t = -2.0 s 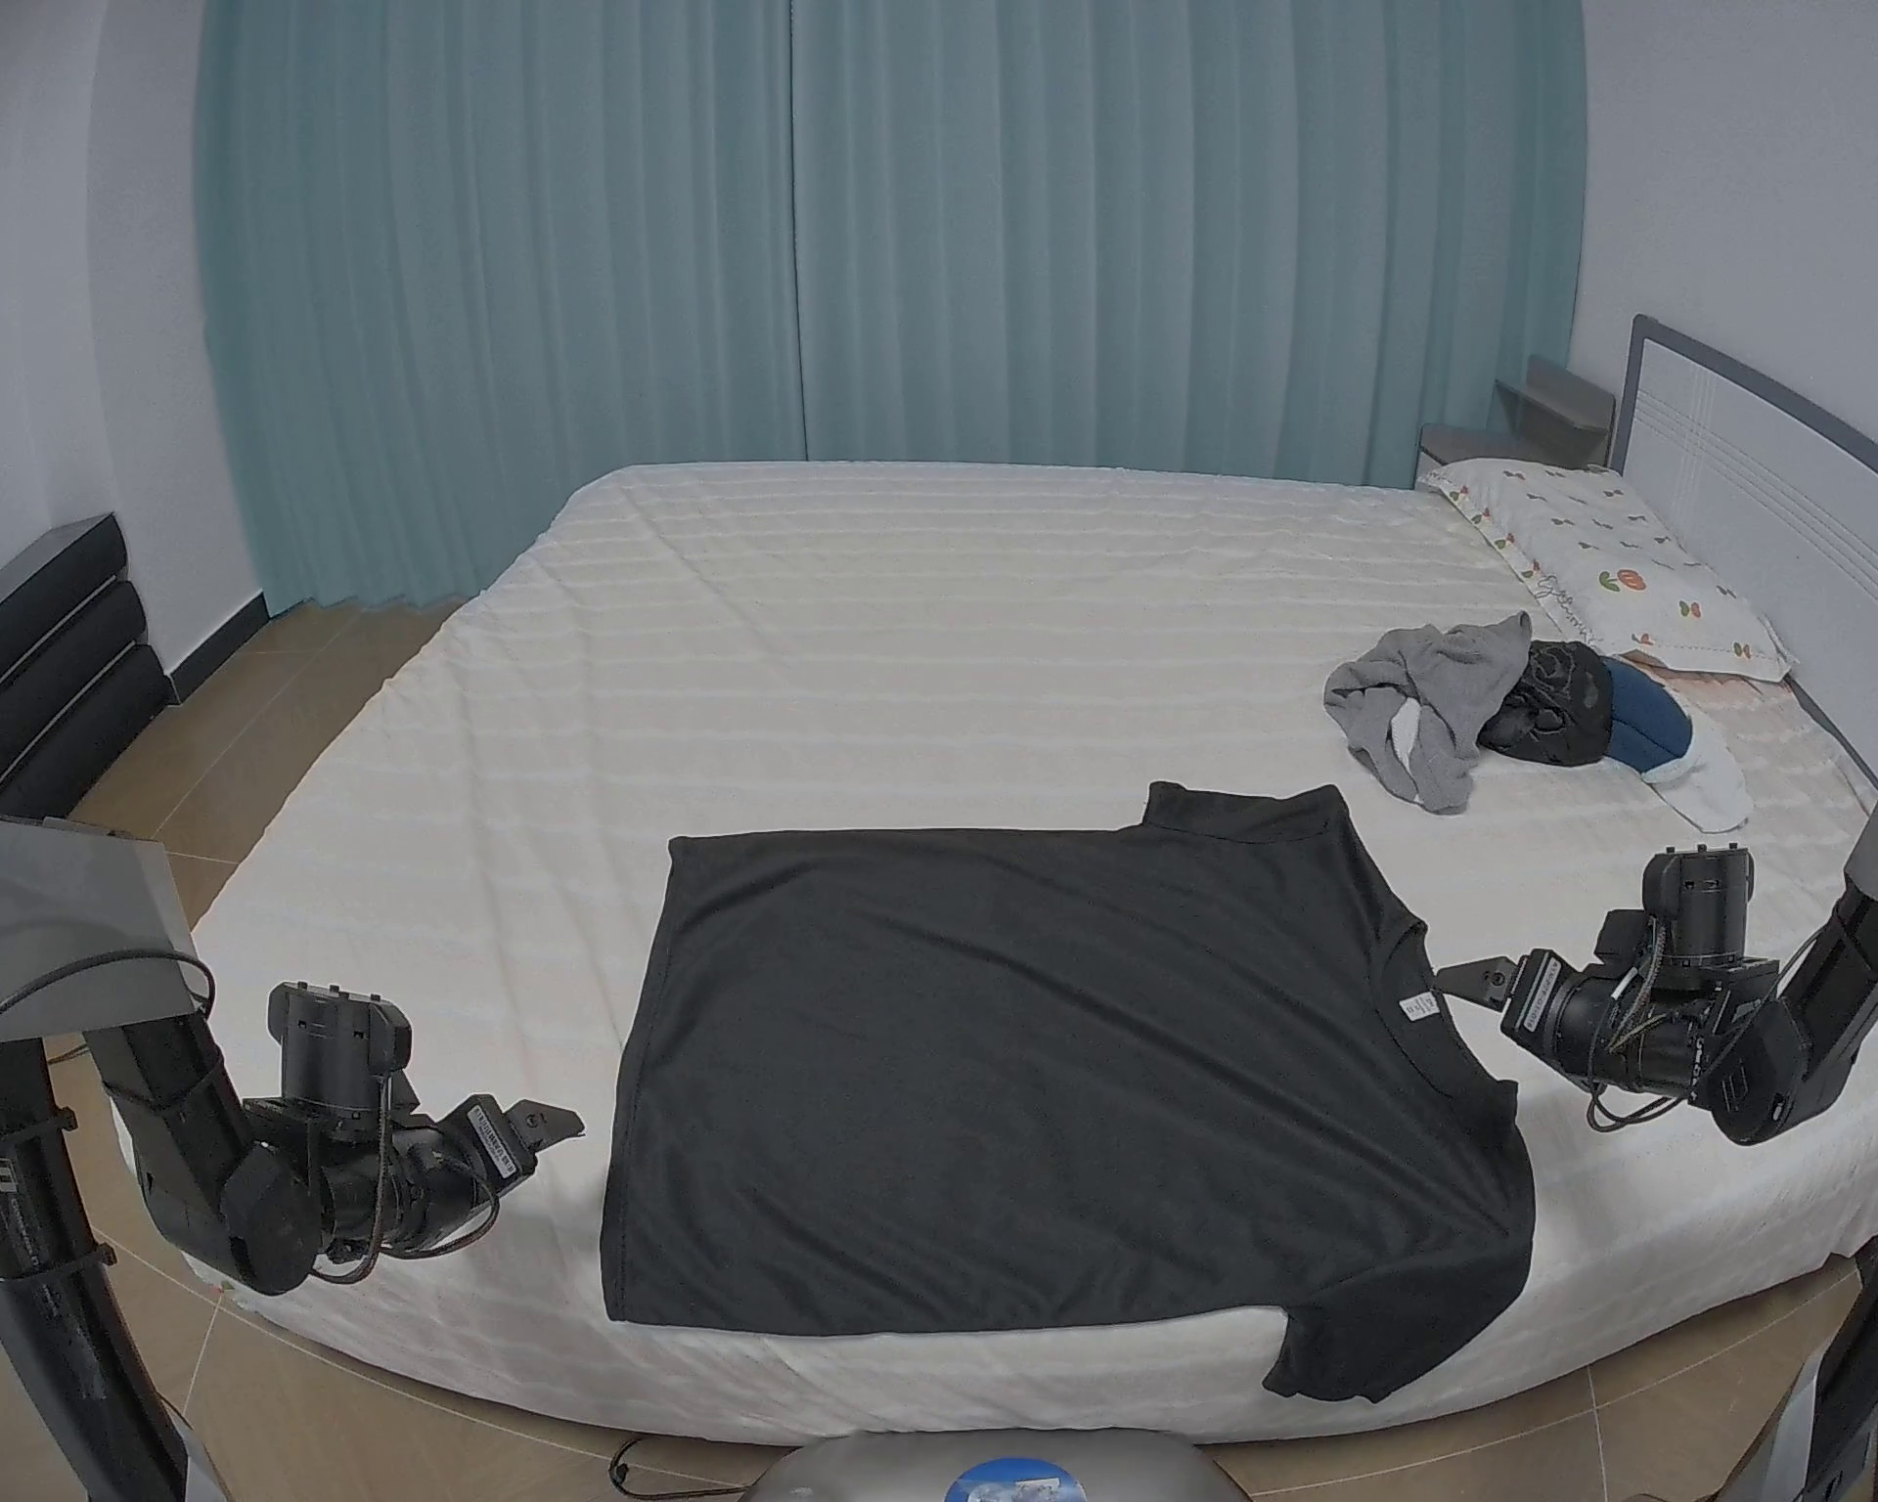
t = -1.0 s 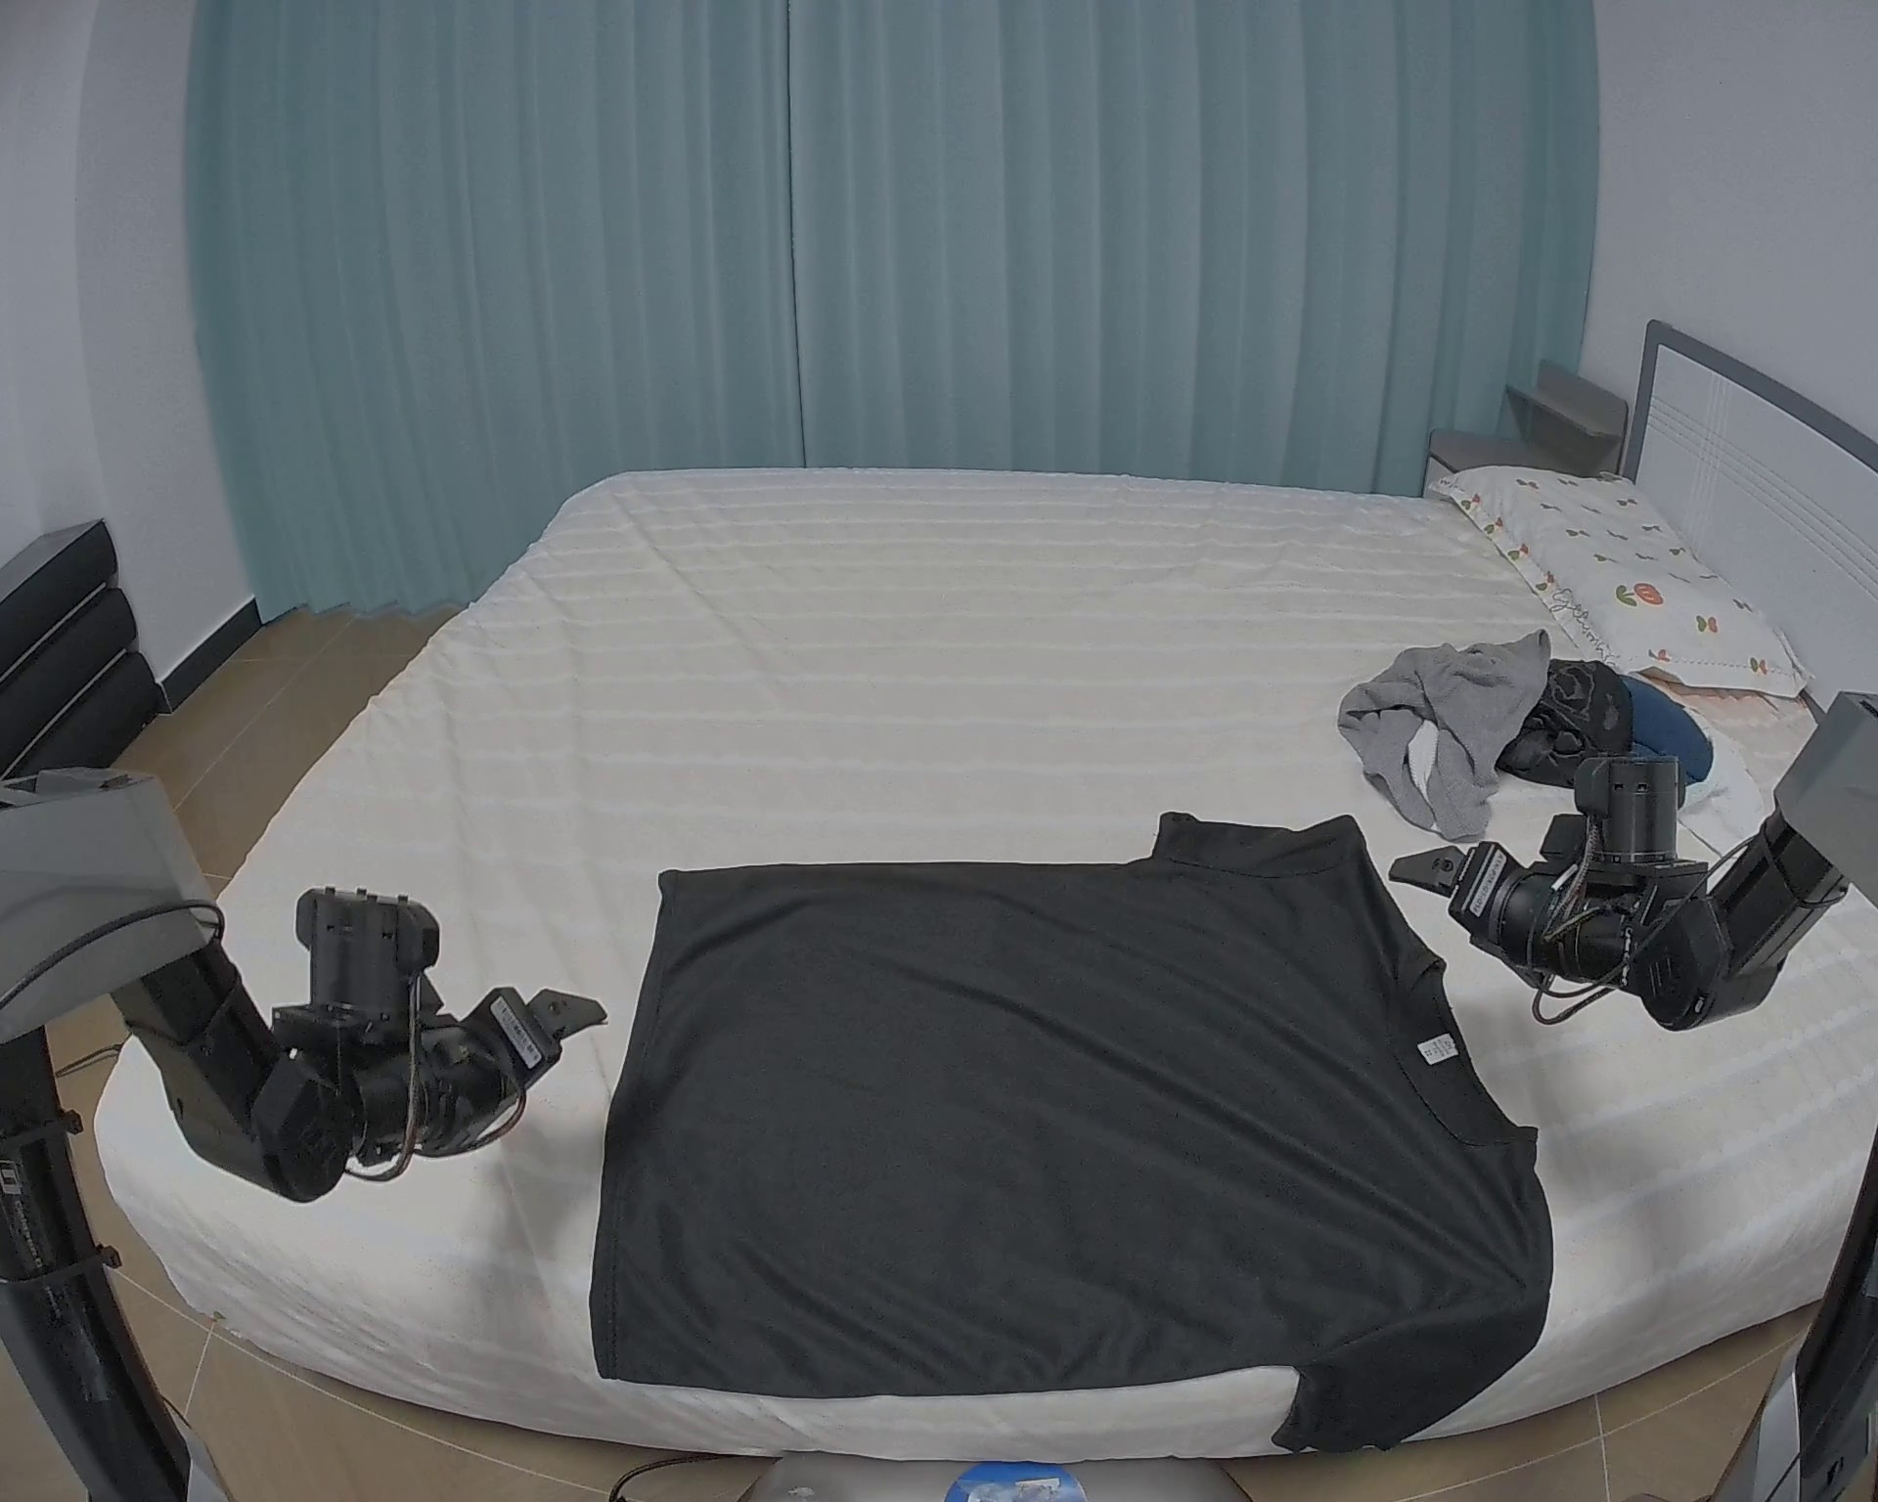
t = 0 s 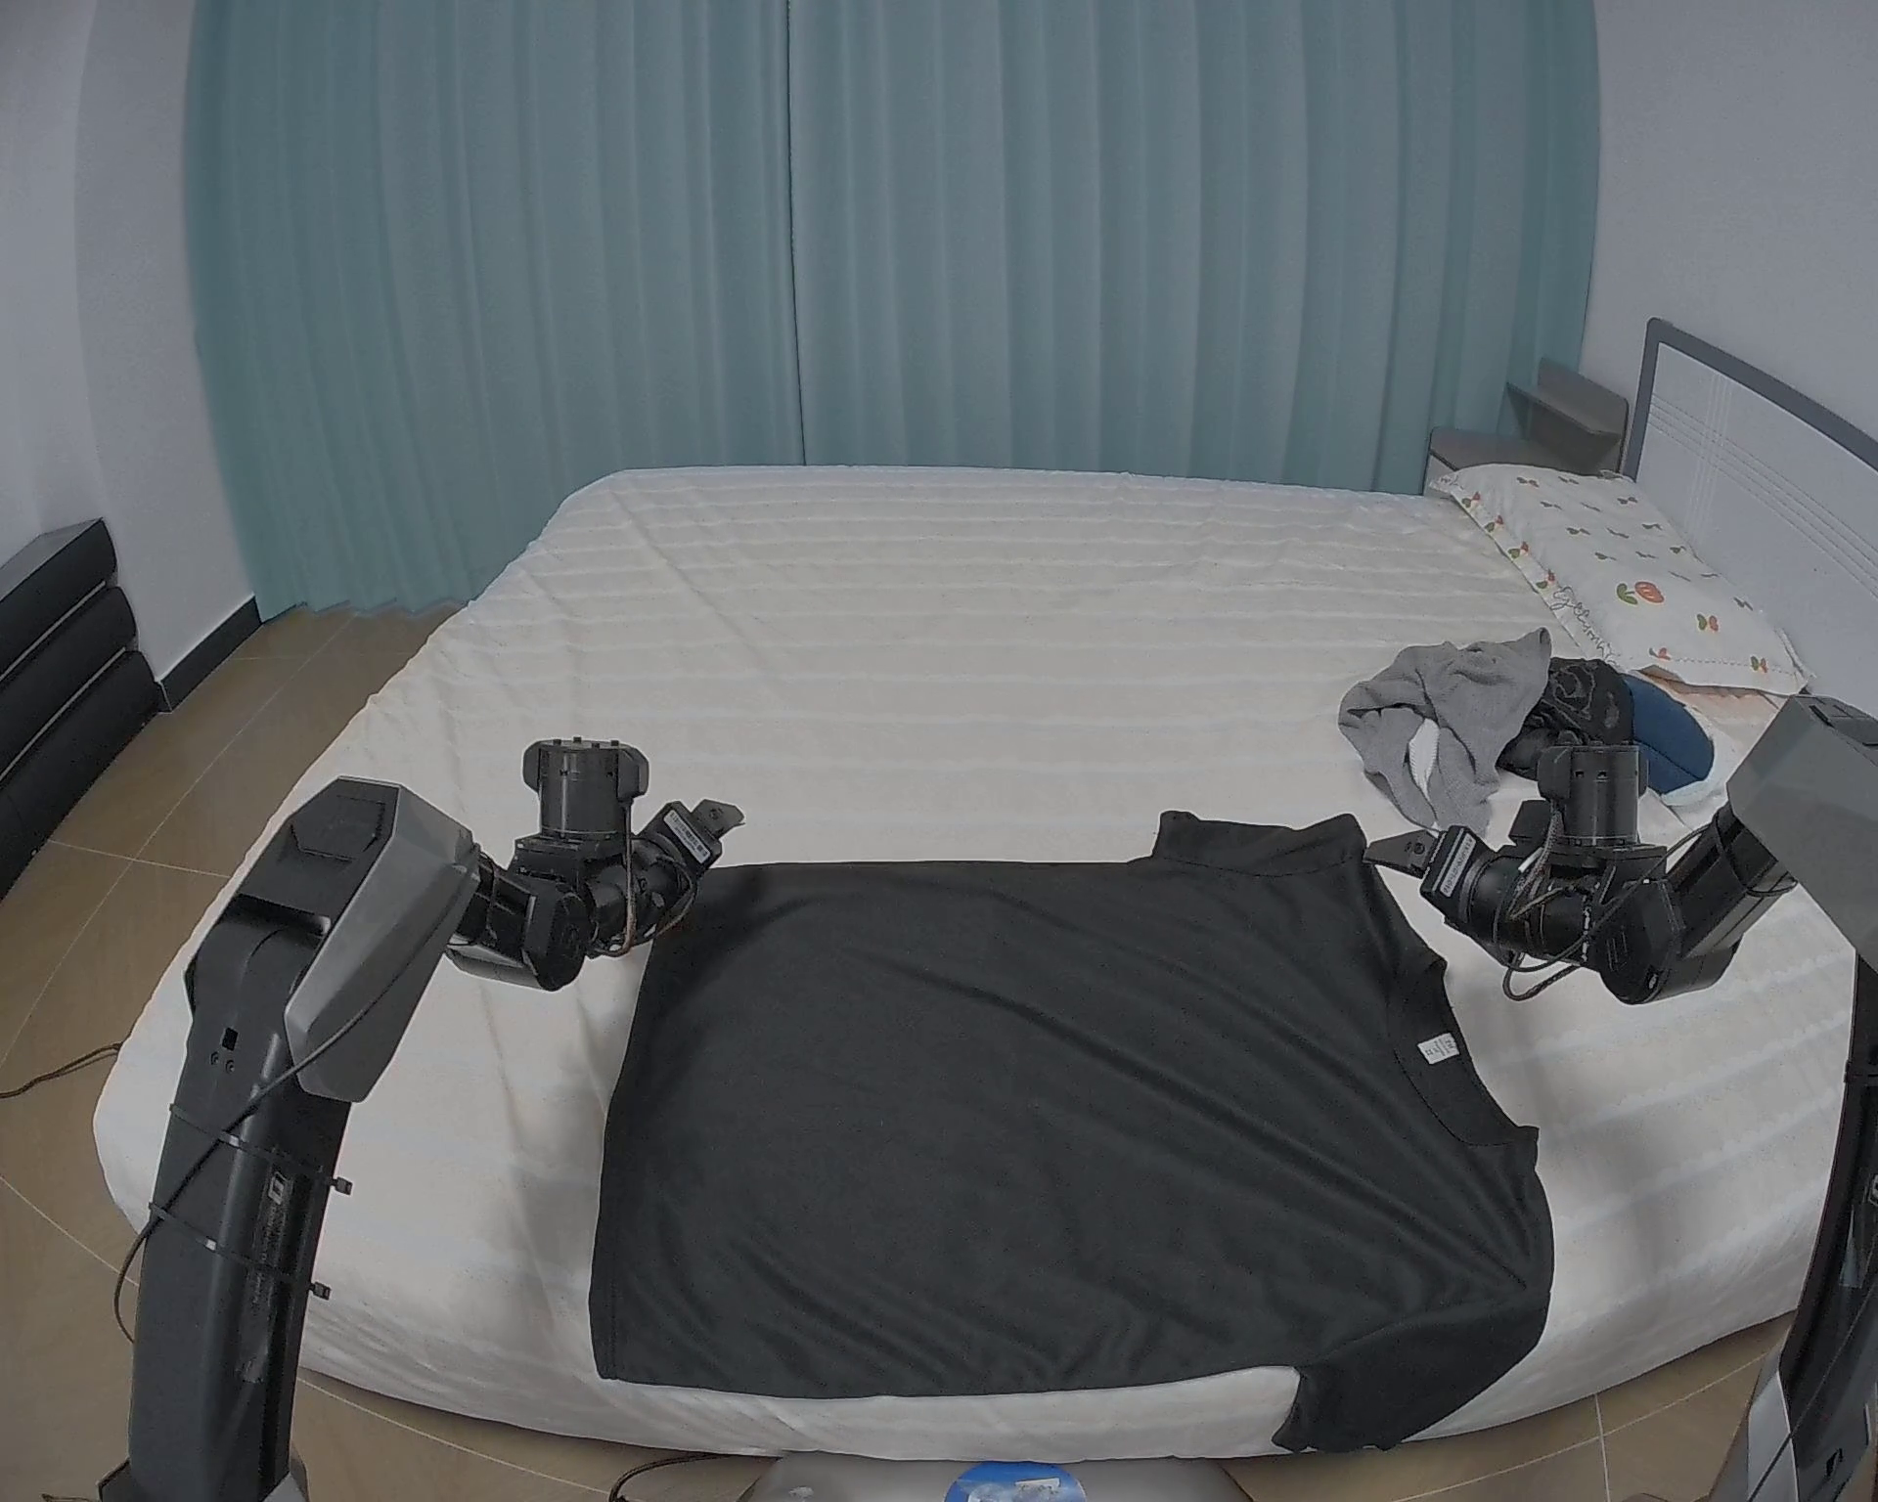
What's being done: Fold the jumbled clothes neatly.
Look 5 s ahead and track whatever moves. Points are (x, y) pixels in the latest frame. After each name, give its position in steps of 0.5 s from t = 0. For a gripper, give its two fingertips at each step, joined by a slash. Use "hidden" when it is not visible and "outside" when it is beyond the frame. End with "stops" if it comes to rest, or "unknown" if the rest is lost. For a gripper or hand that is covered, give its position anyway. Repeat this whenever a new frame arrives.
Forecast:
robot's left gripper: (661, 896)/(735, 821) (650, 900)/(723, 825) (684, 874)/(693, 865) (679, 873)/(683, 868) (671, 879)/(676, 874) (658, 879)/(662, 875) (653, 884)/(657, 880) (652, 896)/(656, 891) (653, 897)/(657, 893) (652, 893)/(656, 889) (654, 872)/(658, 867)
robot's right gripper: (1375, 843)/(1451, 906) (1363, 824)/(1438, 886) (1337, 830)/(1410, 889) (1335, 843)/(1405, 898) (1394, 904)/(1398, 906) (1427, 949)/(1431, 952) (1402, 943)/(1454, 969) (1334, 862)/(1412, 912) (1309, 860)/(1383, 916) (1341, 898)/(1345, 901) (1362, 811)/(1365, 815)

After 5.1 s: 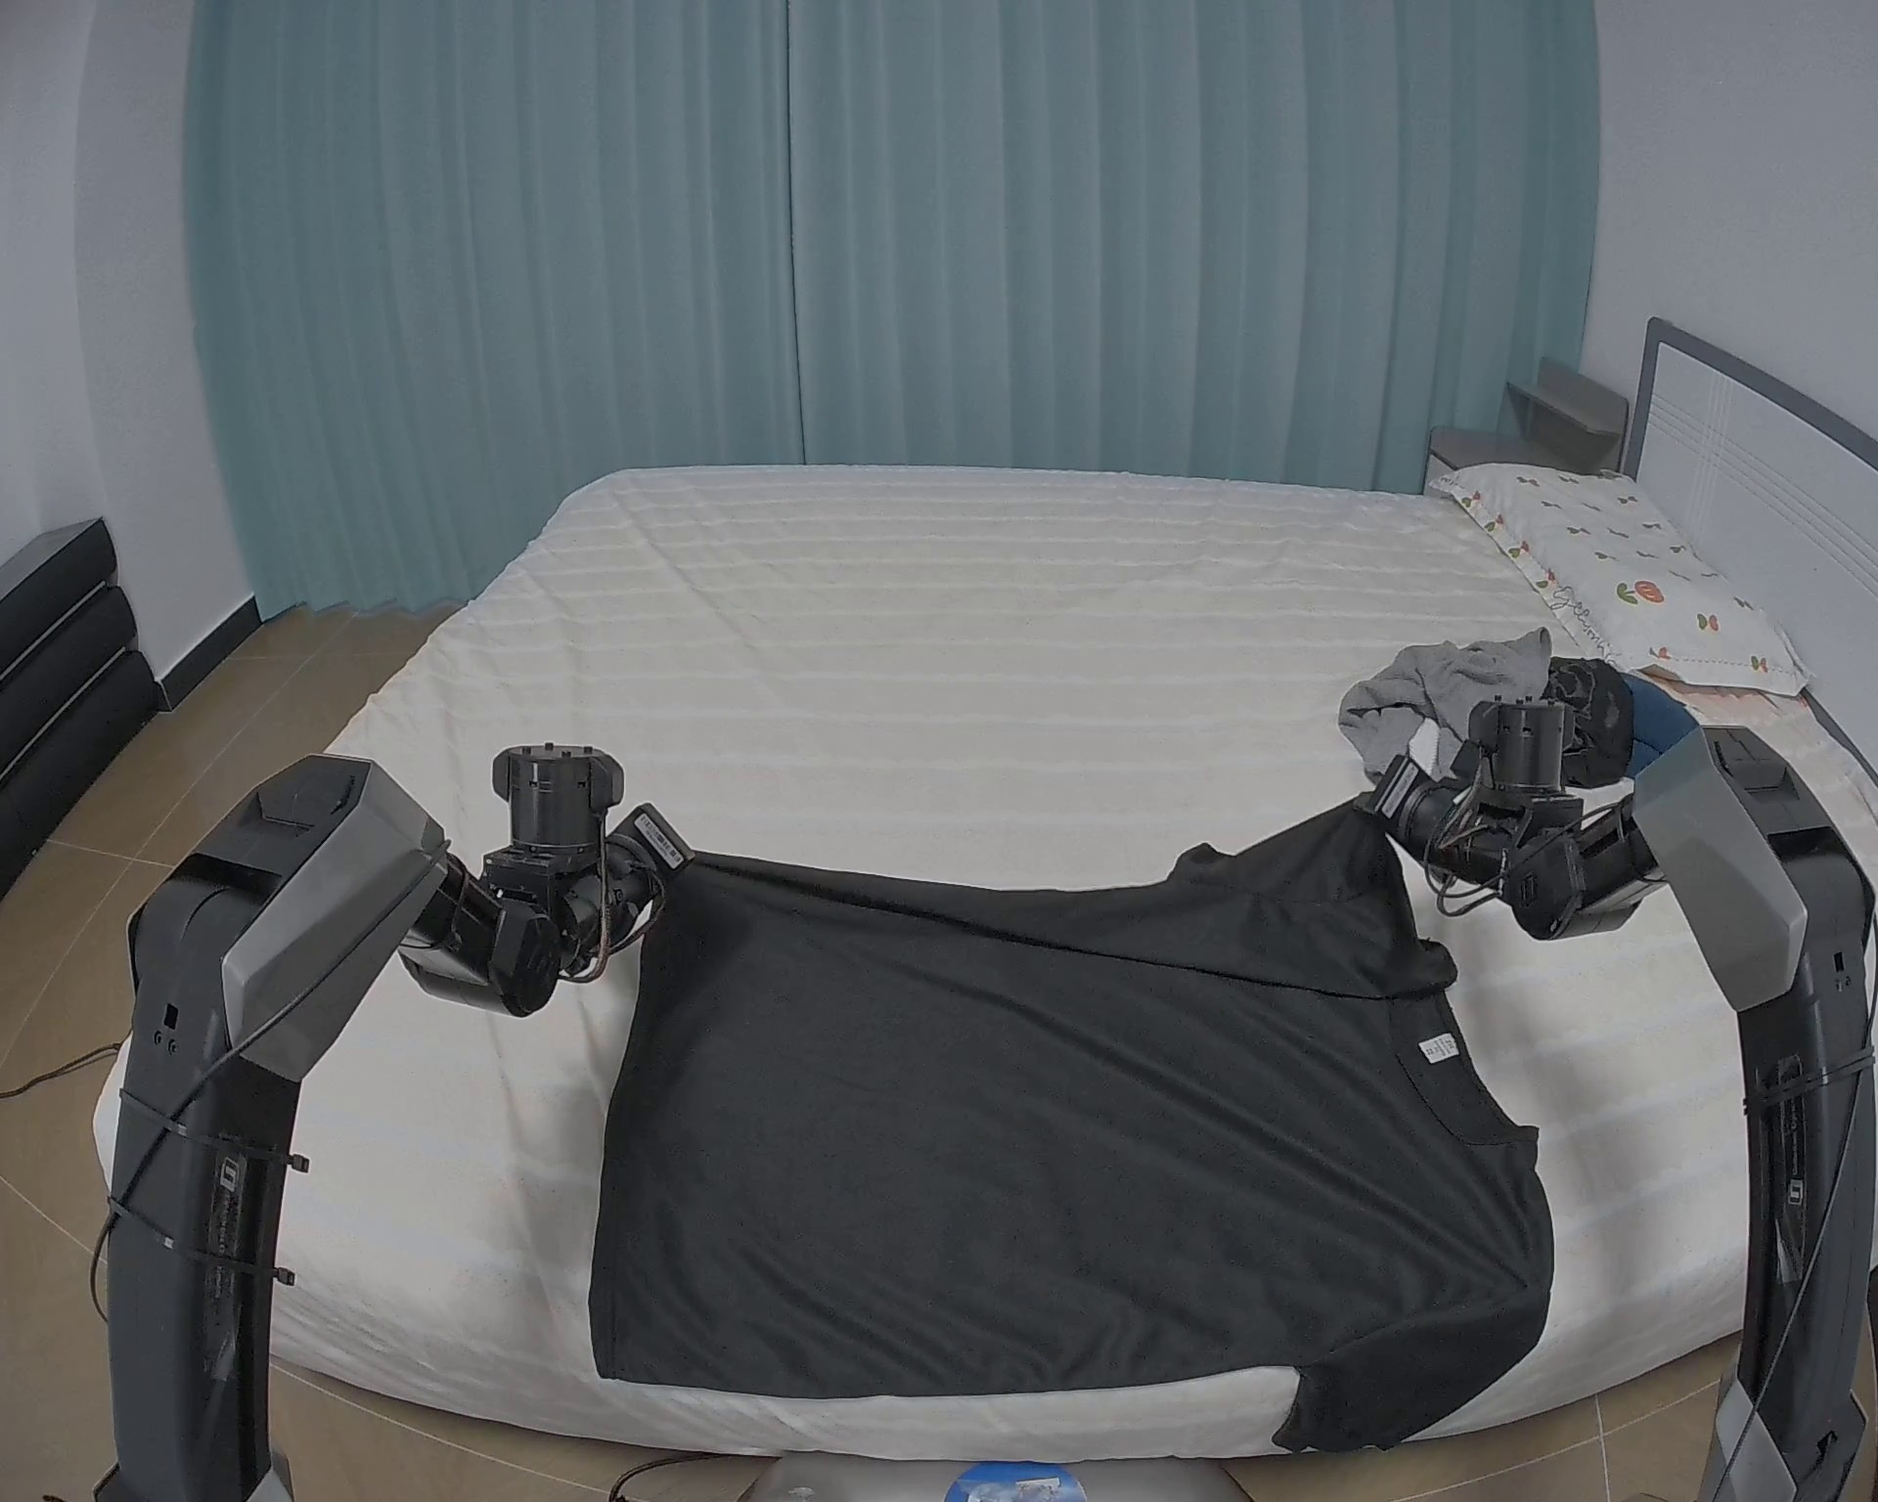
black T-shirt: (1077, 1126) (1080, 1068) (1080, 1085) (1078, 1099) (1077, 1109) (1077, 1105) (1077, 1085) (1074, 1033) (1039, 1033) (1011, 1042) (989, 1050)
robot's left gripper: (653, 859)/(658, 854) (659, 778)/(663, 774) (680, 817)/(684, 813) (663, 857)/(714, 811) (605, 844)/(682, 770) (541, 926)/(626, 846) (515, 1100)/(608, 1026) (523, 1157)/(616, 1087) (532, 1163)/(625, 1093) (509, 1146)/(575, 1060) (496, 1173)/(573, 1103)
robot's right gripper: (1370, 791)/(1373, 794) (1410, 669)/(1414, 673) (1398, 709)/(1401, 712) (1356, 761)/(1421, 816) (1387, 824)/(1460, 889) (1418, 905)/(1496, 983) (1428, 1035)/(1513, 1111) (1430, 1077)/(1514, 1151) (1421, 1059)/(1500, 1132) (1419, 1077)/(1498, 1149) (1414, 1086)/(1494, 1156)

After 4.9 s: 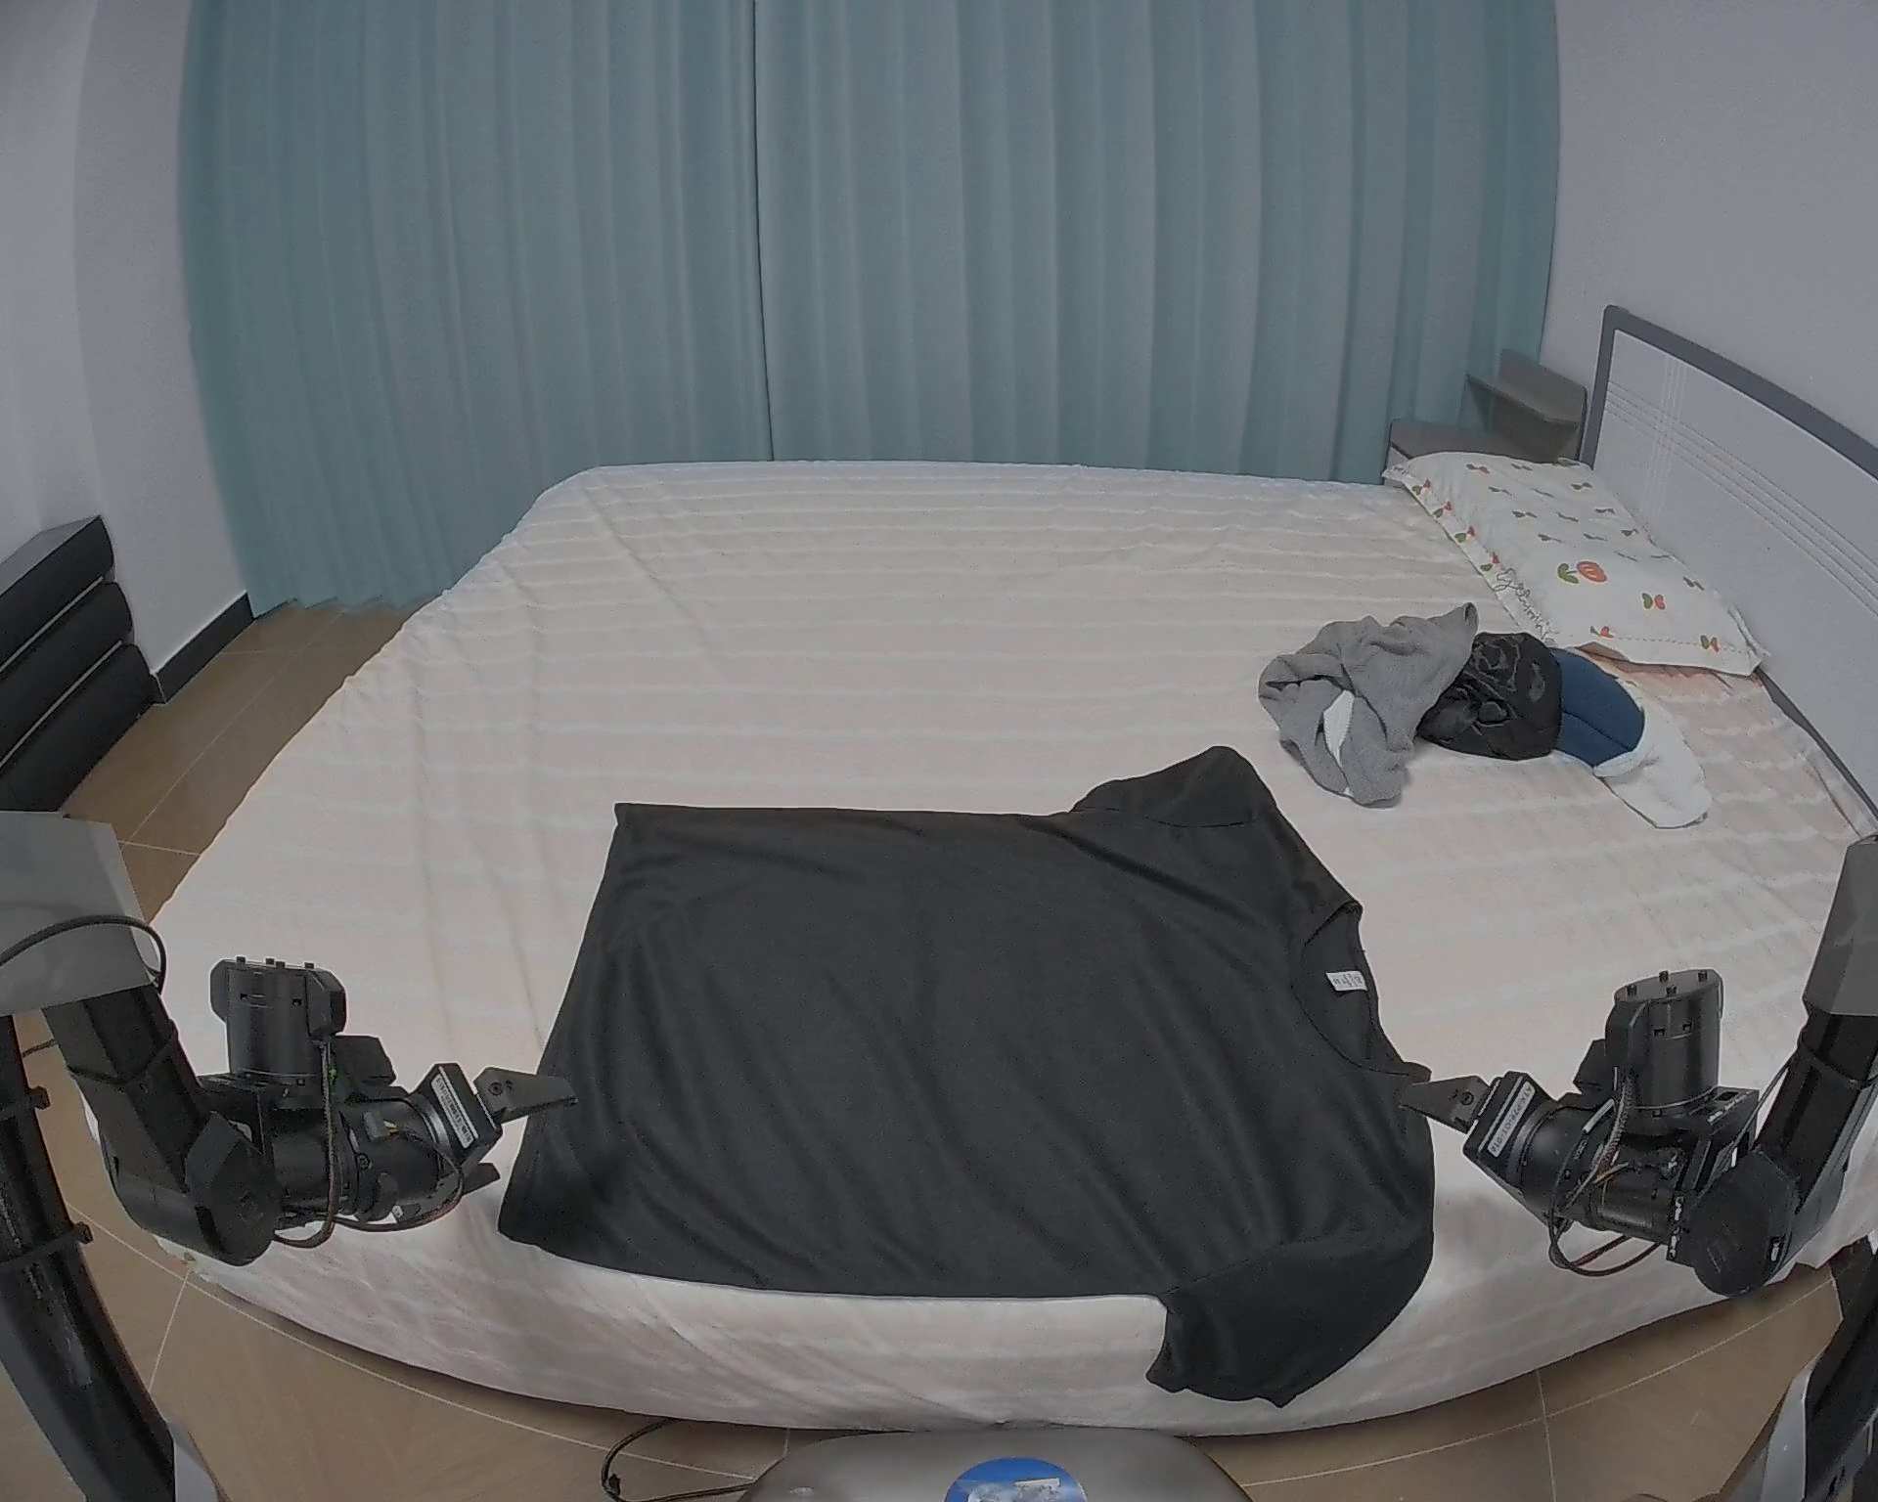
robot's left gripper: (495, 1169)/(569, 1094) (496, 1201)/(580, 1141) (504, 1224)/(598, 1172) (531, 1219)/(565, 1201) (534, 1216)/(541, 1212) (531, 1206)/(538, 1202) (530, 1201)/(537, 1197) (527, 1196)/(533, 1192) stops
robot's right gripper: (1415, 1084)/(1494, 1155) (1413, 1085)/(1493, 1156) (1413, 1084)/(1493, 1155) (1416, 1079)/(1494, 1151) (1411, 1066)/(1492, 1136) (1378, 1099)/(1473, 1141) (1359, 1104)/(1451, 1144) (1403, 1081)/(1408, 1083) (1390, 984)/(1394, 986) (1344, 965)/(1422, 1011) (1357, 1119)/(1439, 1139)

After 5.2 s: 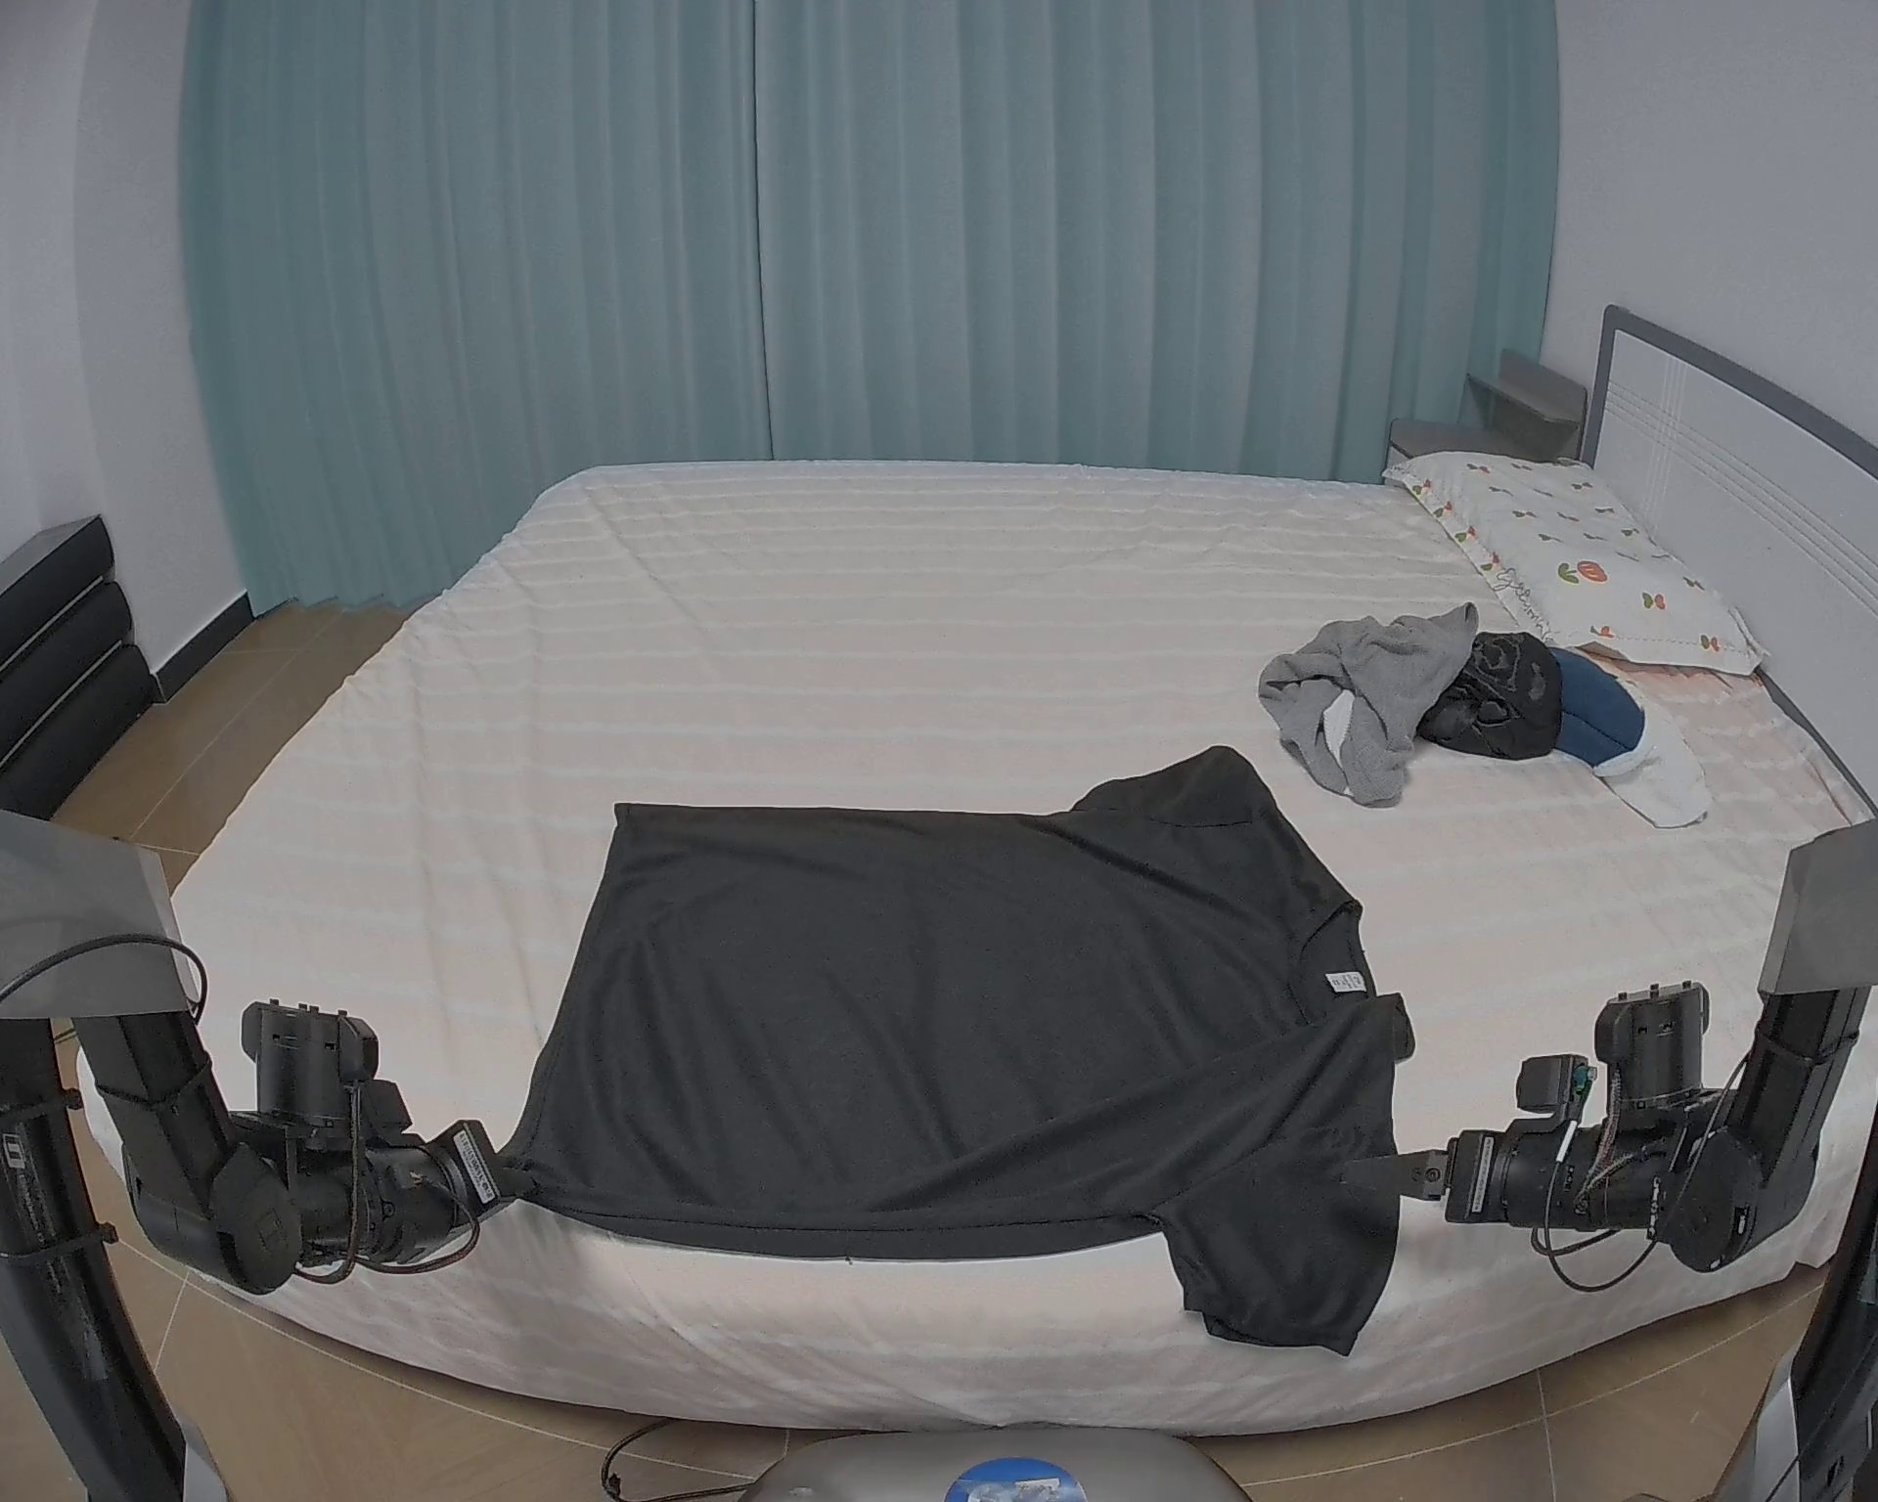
black T-shirt: (983, 1036) (983, 1036) (983, 1036) (984, 1036) (988, 1038) (990, 1044) (992, 1058) (992, 1085) (992, 1115) (990, 1135) (989, 1141)
robot's left gripper: (522, 1187)/(528, 1184) (522, 1188)/(528, 1184) (522, 1188)/(528, 1184) (520, 1188)/(527, 1184) (516, 1190)/(522, 1186) (501, 1198)/(508, 1195) (483, 1233)/(491, 1232) (474, 1278)/(482, 1278) (468, 1321)/(476, 1322) (451, 1334)/(460, 1337) (438, 1340)/(446, 1343)
robot's right gripper: (1352, 1157)/(1432, 1163) (1330, 1208)/(1411, 1208) (1310, 1208)/(1392, 1205) (1378, 1200)/(1383, 1200) (1424, 1215)/(1429, 1215) (1442, 1255)/(1447, 1255) (1466, 1284)/(1471, 1283) (1473, 1318)/(1479, 1317) (1490, 1342)/(1495, 1340) (1500, 1354)/(1505, 1352) (1509, 1353)/(1515, 1351)

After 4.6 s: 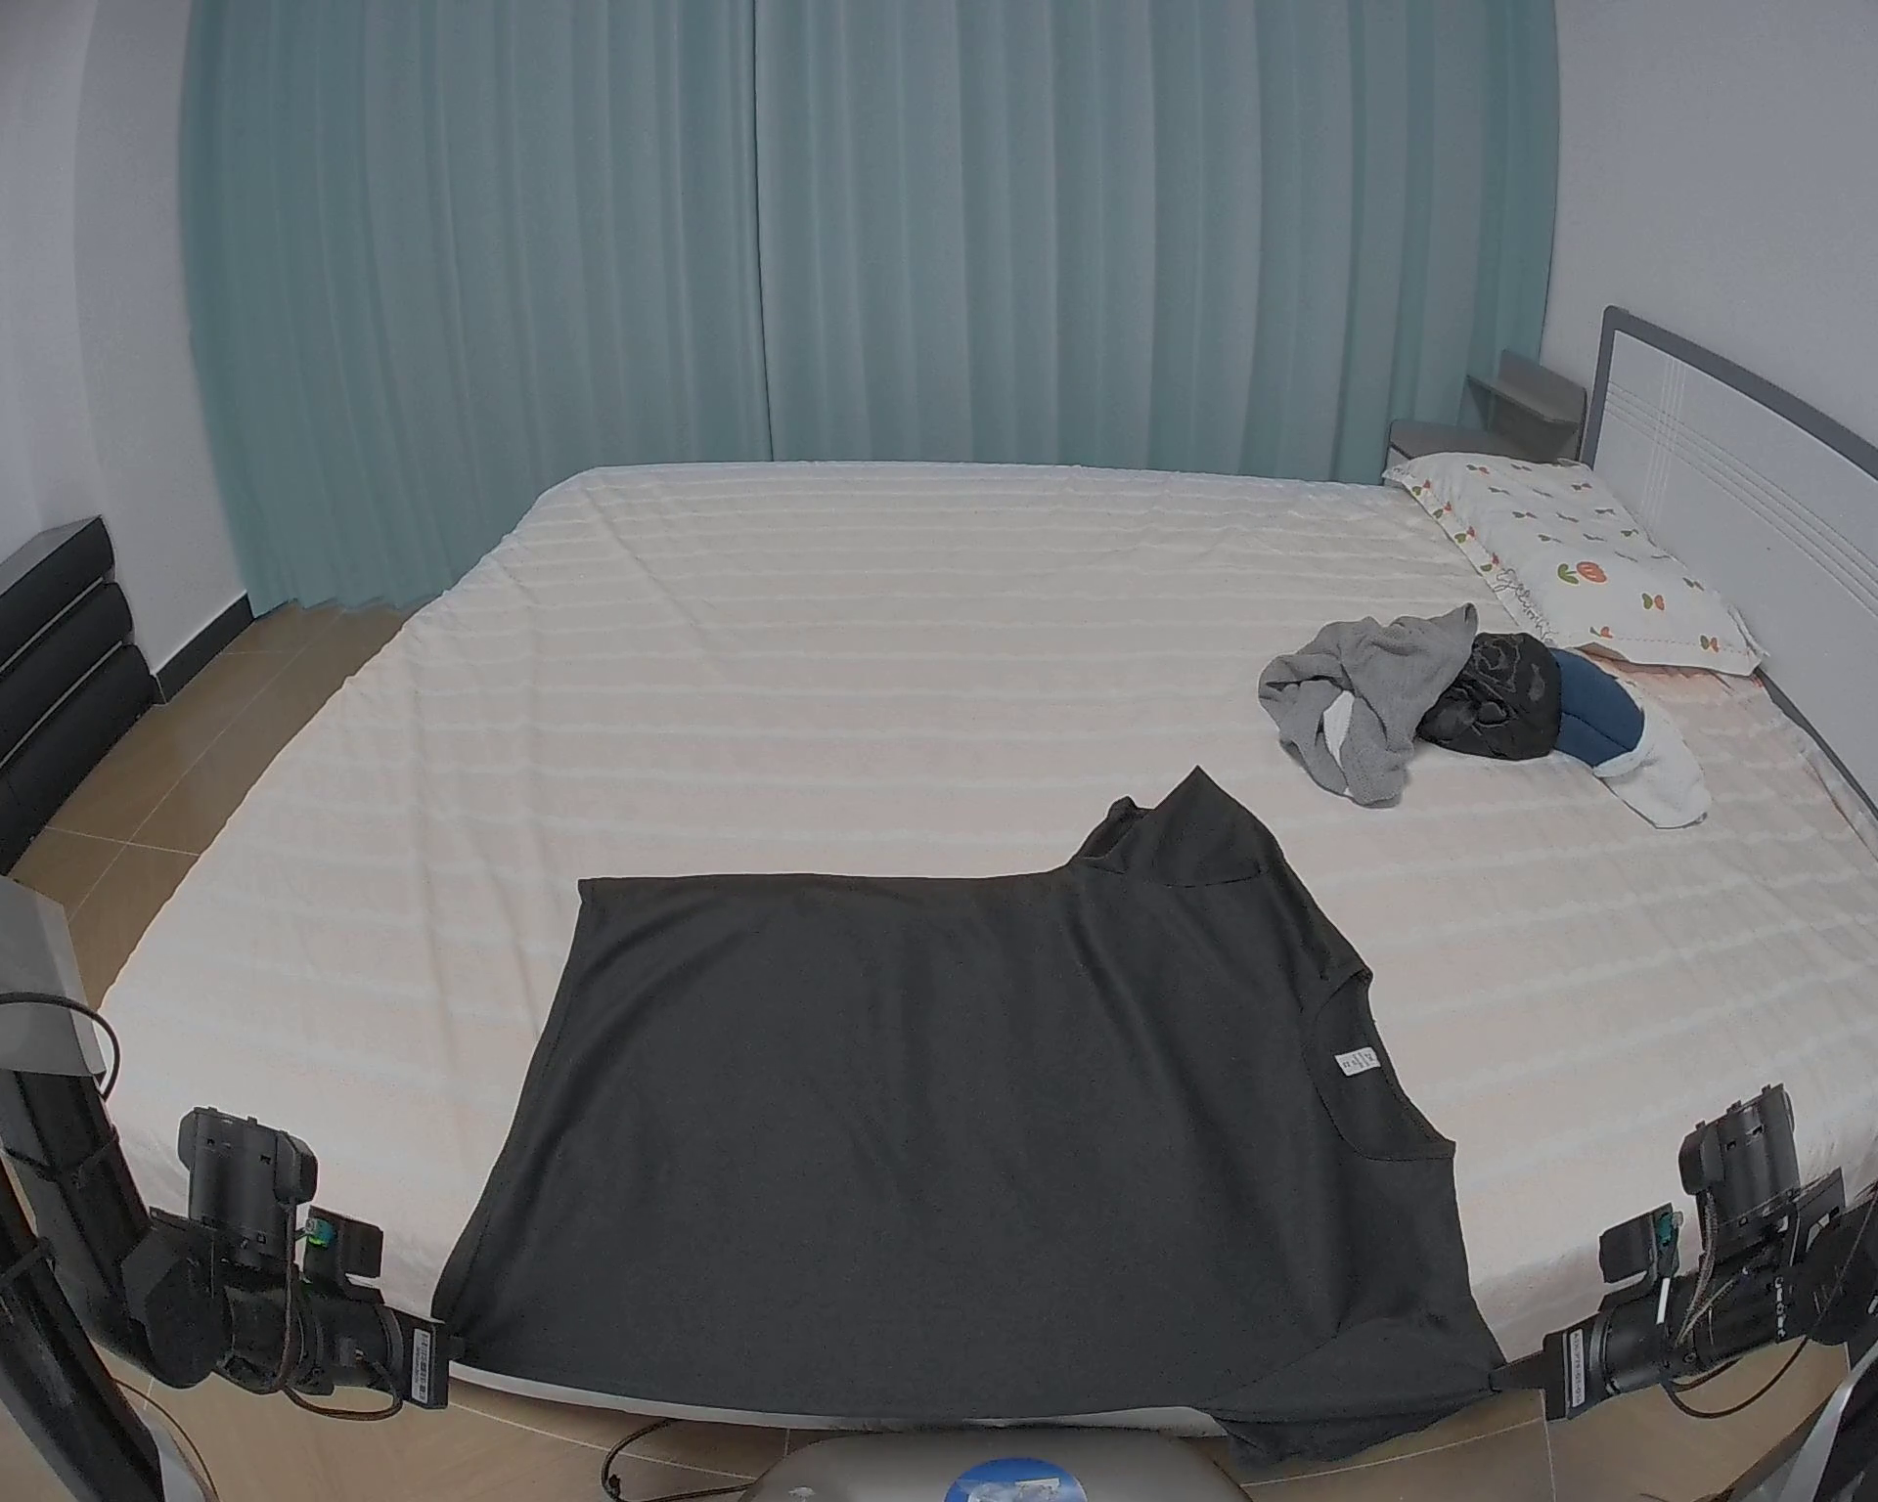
black T-shirt: (989, 1138) (989, 1141) (989, 1118) (989, 1095) (988, 1083) (987, 1080) stops
robot's left gripper: (447, 1342)/(455, 1345) (437, 1326)/(445, 1330) (439, 1177)/(448, 1177) (455, 1125)/(463, 1124) (439, 1158)/(447, 1157) (455, 1135)/(463, 1133) (490, 1116)/(498, 1115) (520, 1119)/(529, 1117) (487, 1128)/(592, 1087) (494, 1130)/(571, 1054) (496, 1131)/(569, 1048)
robot's right gripper: (1502, 1362)/(1507, 1360) (1509, 1336)/(1515, 1334) (1501, 1215)/(1506, 1213) (1493, 1151)/(1499, 1151) (1501, 1132)/(1506, 1131) (1488, 1112)/(1493, 1111) (1441, 1068)/(1446, 1068) (1404, 1066)/(1415, 1067) (1342, 1038)/(1436, 1078) (1282, 1098)/(1370, 1177) (1268, 1123)/(1340, 1203)

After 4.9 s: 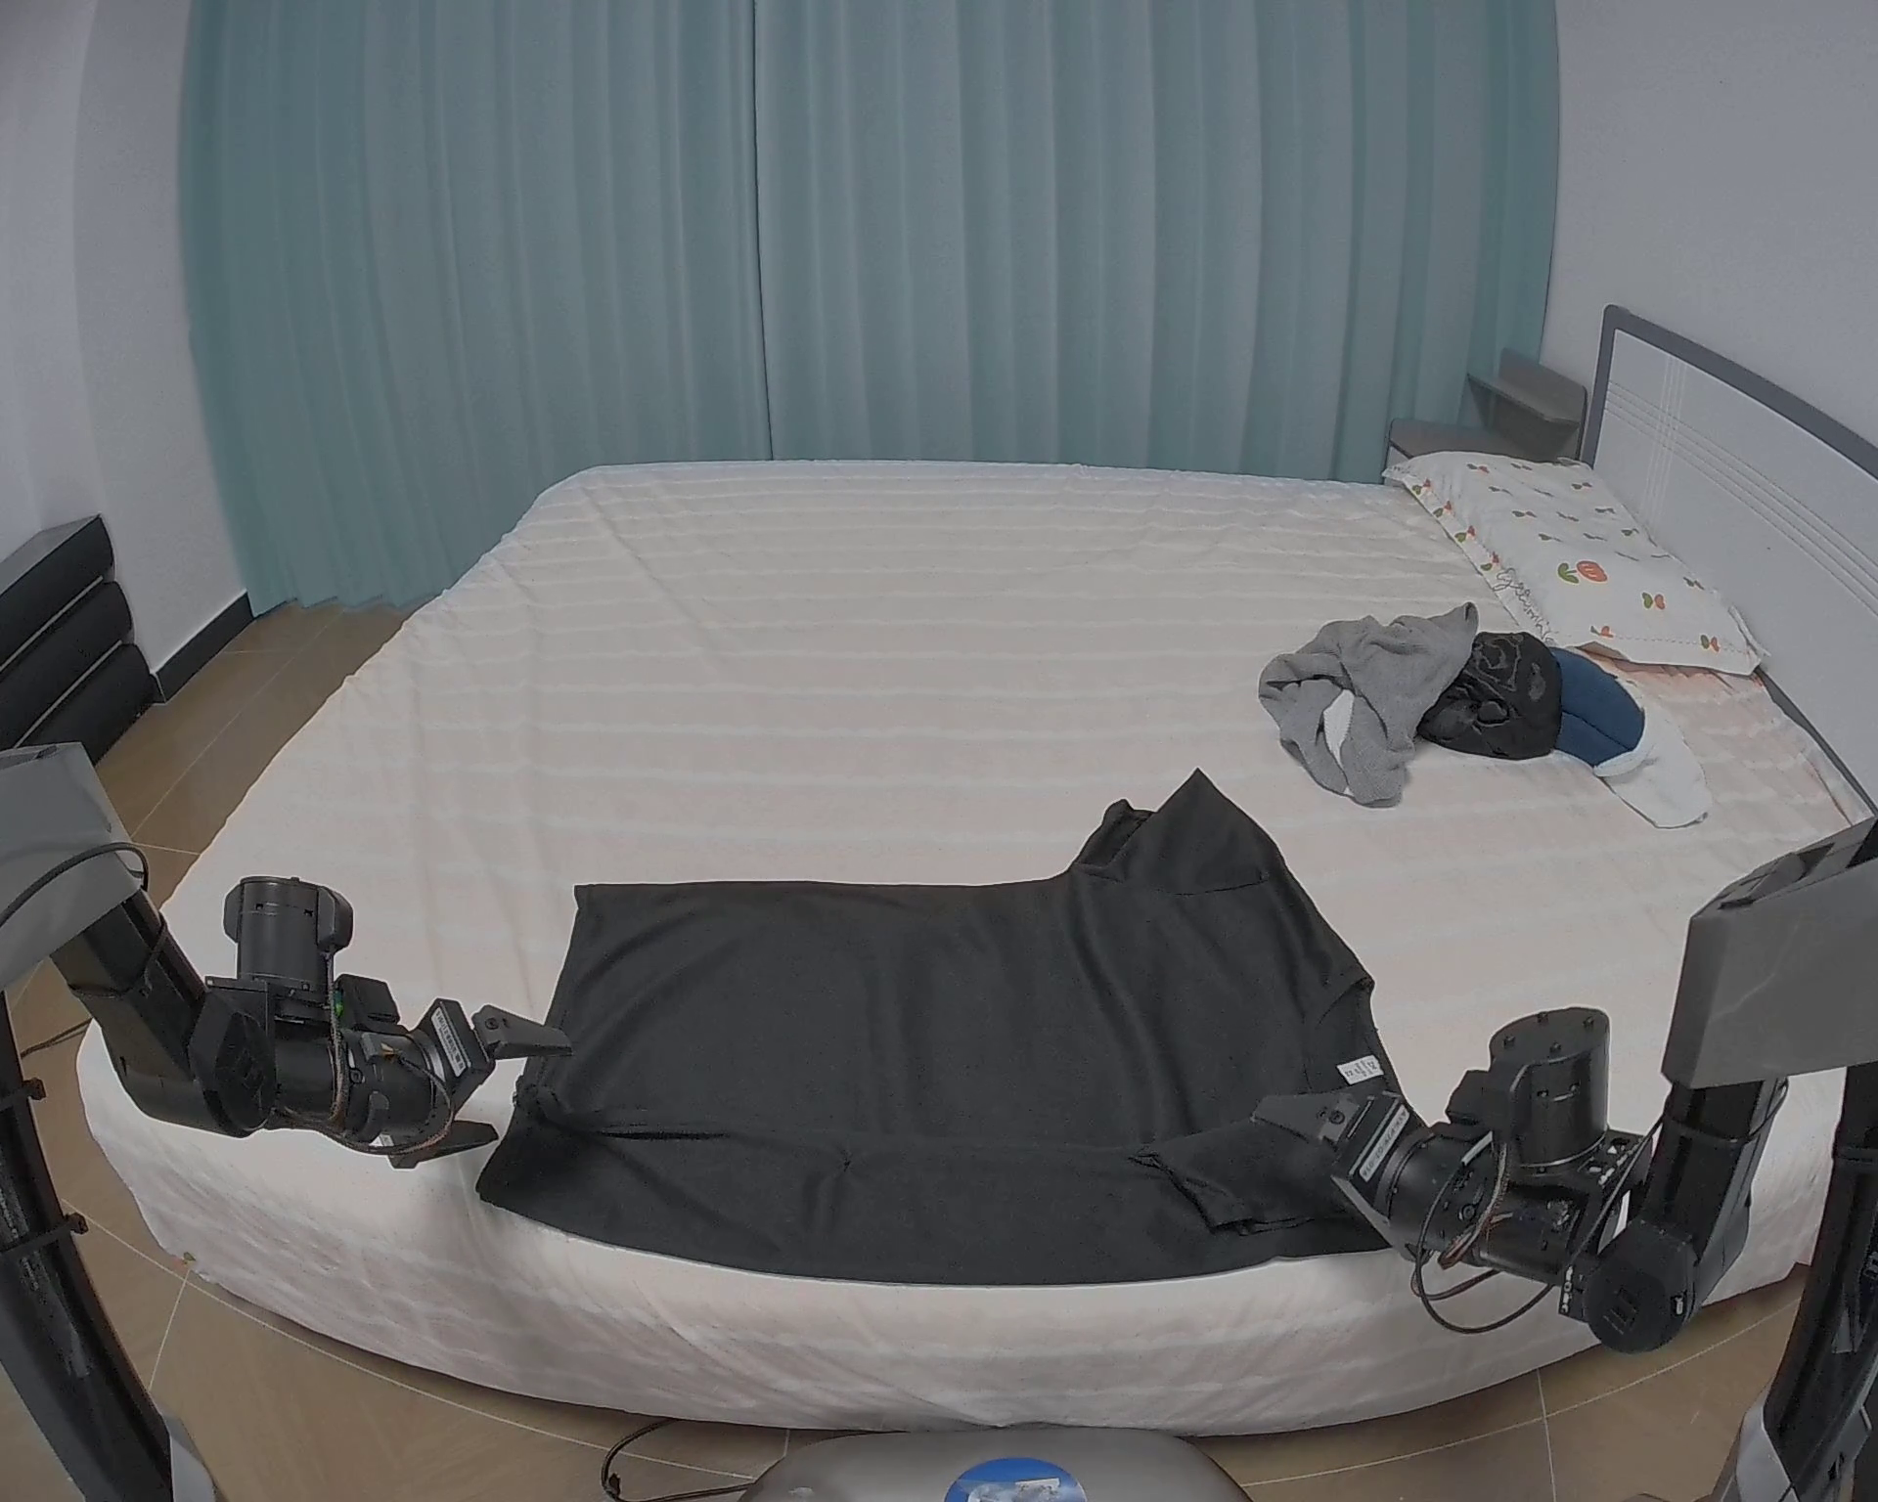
black T-shirt: (986, 1074) (986, 1042) stops
robot's right gripper: (1268, 1096)/(1339, 1177) (1262, 1111)/(1331, 1191) (1251, 1069)/(1319, 1150) (1254, 1082)/(1321, 1162) (1262, 1100)/(1331, 1179) (1257, 1082)/(1324, 1162) (1302, 1131)/(1305, 1135) (1315, 1135)/(1318, 1139) (1312, 1157)/(1337, 1183) (1311, 1046)/(1383, 1121) (1251, 1001)/(1322, 1075)

